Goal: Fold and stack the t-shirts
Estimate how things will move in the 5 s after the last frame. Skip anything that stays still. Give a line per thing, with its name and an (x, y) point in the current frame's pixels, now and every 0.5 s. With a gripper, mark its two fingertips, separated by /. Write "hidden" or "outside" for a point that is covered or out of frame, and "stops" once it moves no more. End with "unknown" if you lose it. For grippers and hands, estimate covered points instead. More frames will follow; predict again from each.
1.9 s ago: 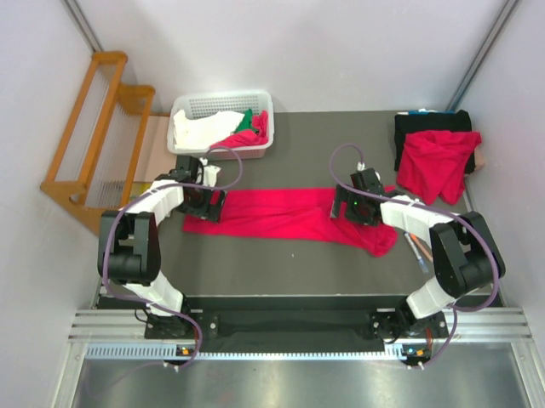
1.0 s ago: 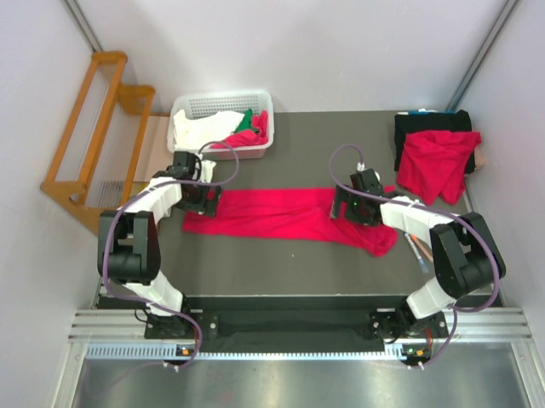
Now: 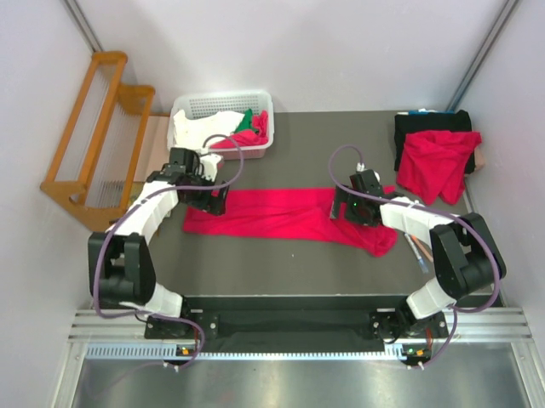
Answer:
robot's left gripper: (201, 203)/(224, 212) (210, 222)/(231, 230) (209, 219)/(230, 227) (204, 212)/(226, 220) (202, 207)/(225, 215) (193, 217)/(211, 221) (196, 217)/(204, 218) (193, 219)/(196, 219) (194, 219)/(194, 219) (187, 214)/(190, 215) (171, 210)/(197, 214)

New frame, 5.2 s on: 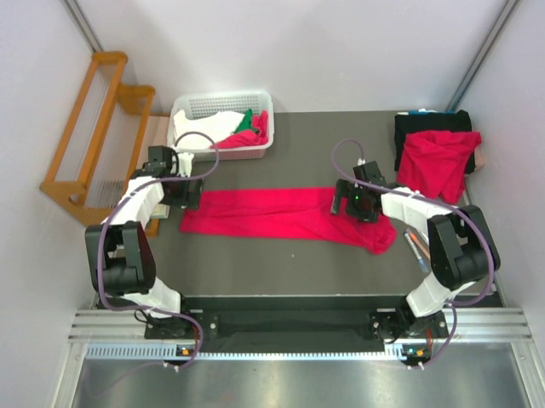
red t-shirt: (292, 215) (292, 215) (292, 215) (292, 215) (292, 215) (292, 215) (292, 209) (291, 200) (294, 191) (293, 185) (293, 185)
robot's left gripper: (171, 203)/(198, 208) (186, 196)/(211, 204) (193, 201)/(217, 209) (197, 198)/(220, 206) (194, 199)/(218, 208) (194, 201)/(217, 209) (194, 200)/(217, 210) (191, 211)/(213, 224) (194, 215)/(215, 228) (192, 211)/(214, 223) (156, 194)/(183, 193)
robot's right gripper: (332, 213)/(358, 219) (342, 176)/(369, 183) (340, 209)/(368, 216) (340, 216)/(367, 224) (340, 219)/(367, 228) (341, 217)/(368, 226) (342, 205)/(369, 212) (342, 183)/(368, 191) (341, 162)/(365, 170) (335, 144)/(359, 152) (243, 180)/(269, 168)

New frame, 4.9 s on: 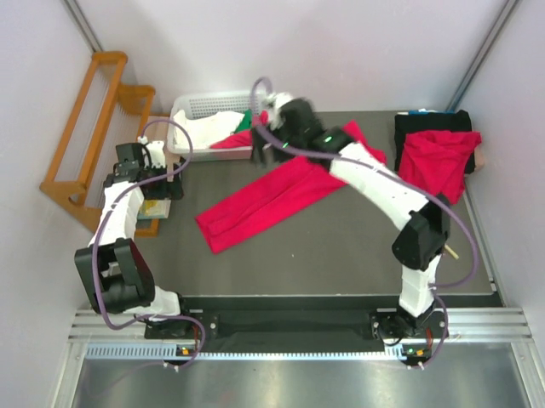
red t-shirt: (293, 185) (293, 185) (293, 185) (293, 185) (297, 197) (304, 212) stops
robot's right gripper: (254, 158)/(281, 149) (230, 243)/(251, 225) (217, 247)/(237, 229) (222, 242)/(243, 226) (244, 266)/(264, 250) (274, 289)/(296, 271) (260, 311)/(276, 283) (258, 299)/(272, 271) (242, 296)/(257, 267) (243, 290)/(260, 264) (228, 288)/(245, 263)

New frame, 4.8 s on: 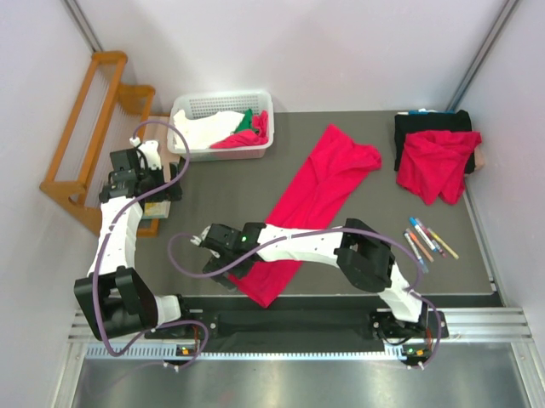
robot's left gripper: (152, 193)/(181, 192) (152, 193)/(181, 192) (147, 195)/(176, 192) (142, 195)/(172, 192) (142, 195)/(171, 192) (140, 196)/(170, 193) (140, 196)/(169, 193) (142, 195)/(172, 192) (142, 189)/(171, 186) stops
robot's right gripper: (231, 287)/(247, 261) (233, 271)/(252, 247) (245, 293)/(261, 266) (245, 296)/(260, 269) (242, 304)/(255, 277) (248, 293)/(252, 283) (249, 290)/(249, 290) (254, 287)/(254, 287) (274, 276)/(275, 275) (295, 228)/(296, 228) (302, 220)/(303, 220)

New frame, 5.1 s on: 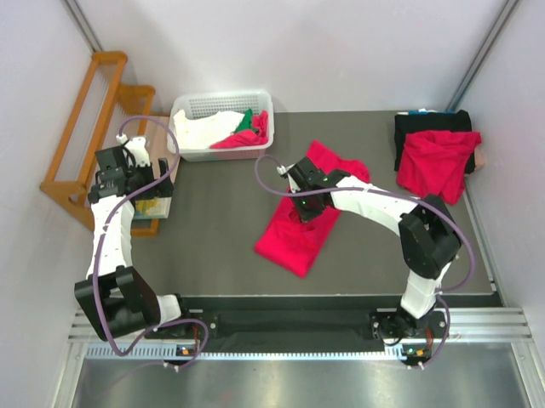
robot's left gripper: (144, 190)/(173, 187) (145, 192)/(174, 190) (148, 193)/(176, 191) (156, 195)/(184, 195) (217, 207)/(239, 216) (247, 229)/(266, 240) (257, 234)/(274, 245) (263, 236)/(276, 244) (265, 242)/(275, 248) (260, 249)/(270, 256) (263, 248)/(266, 250)
robot's right gripper: (303, 220)/(304, 219) (311, 219)/(313, 218) (306, 214)/(324, 206) (314, 181)/(336, 175) (304, 255)/(321, 252) (297, 270)/(313, 268) (299, 273)/(314, 271) (301, 271)/(311, 269) (301, 268)/(309, 267) stops

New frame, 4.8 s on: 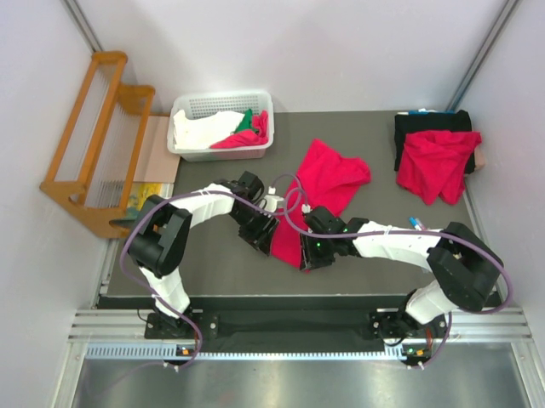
robot's left gripper: (260, 249)/(270, 256) (265, 244)/(265, 244) (264, 245)/(264, 245) (255, 252)/(255, 252) (264, 221)/(264, 221) (289, 192)/(289, 192) (298, 181)/(298, 181) (299, 186)/(299, 186) (279, 172)/(299, 184) (230, 129)/(258, 141) (213, 162)/(240, 173)
robot's right gripper: (301, 267)/(308, 266) (305, 264)/(307, 264) (309, 267)/(309, 267) (311, 278)/(311, 278) (317, 254)/(317, 254) (336, 218)/(336, 218) (341, 206)/(341, 206) (341, 204)/(342, 204) (344, 185)/(364, 192) (333, 166)/(347, 177) (320, 209)/(329, 223)

